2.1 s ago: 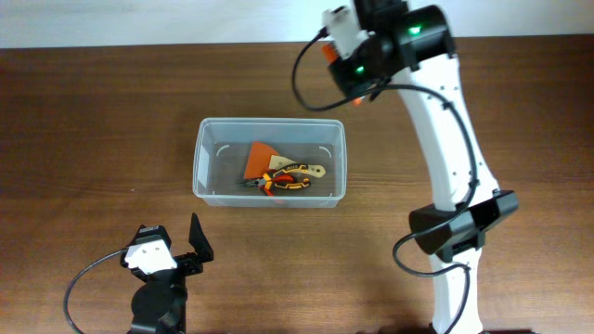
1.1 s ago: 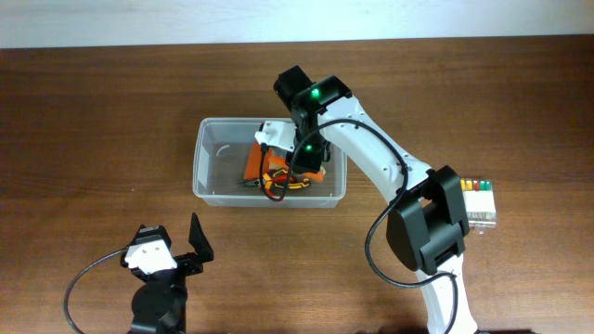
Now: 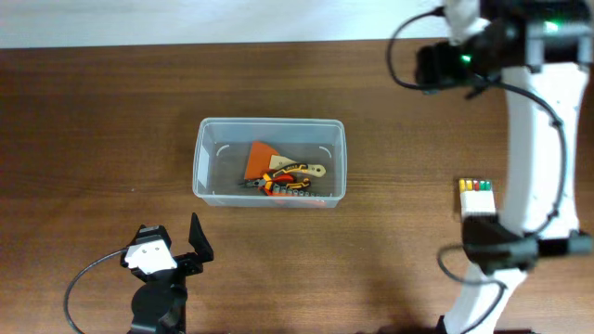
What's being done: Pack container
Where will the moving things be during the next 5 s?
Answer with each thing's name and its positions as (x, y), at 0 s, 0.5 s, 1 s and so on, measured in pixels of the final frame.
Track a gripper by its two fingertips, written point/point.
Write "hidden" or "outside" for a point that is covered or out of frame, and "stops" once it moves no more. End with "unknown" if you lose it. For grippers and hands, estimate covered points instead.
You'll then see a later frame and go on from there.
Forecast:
clear pack of colored screwdrivers: (478, 204) (478, 204) (478, 204) (478, 204) (478, 204) (474, 193) (459, 157) (381, 160) (303, 164) (270, 170) (269, 171)
robot's right gripper: (418, 76)/(462, 67) (465, 181)/(509, 182) (478, 199)/(519, 209) (479, 185)/(517, 192) (454, 202)/(489, 206) (458, 201)/(480, 205) (449, 130)/(473, 130) (320, 107)/(338, 89) (265, 155)/(278, 135) (267, 180)/(280, 155) (271, 164)/(294, 132)

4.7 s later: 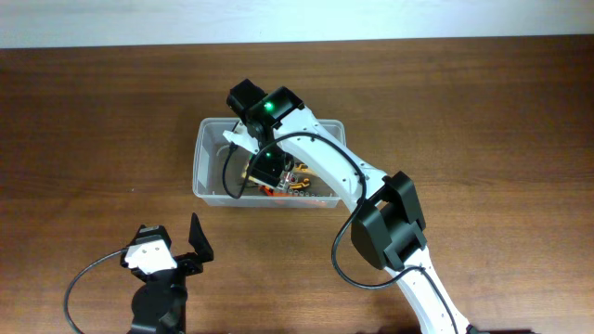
robot's right gripper: (266, 182)/(280, 154) (305, 109)/(345, 82) (420, 61)/(472, 56) (434, 60)/(487, 57) (438, 57)/(492, 54) (545, 55)/outside outside (520, 242)/outside (440, 190)/(497, 188) (431, 199)/(484, 197) (421, 204)/(471, 202)

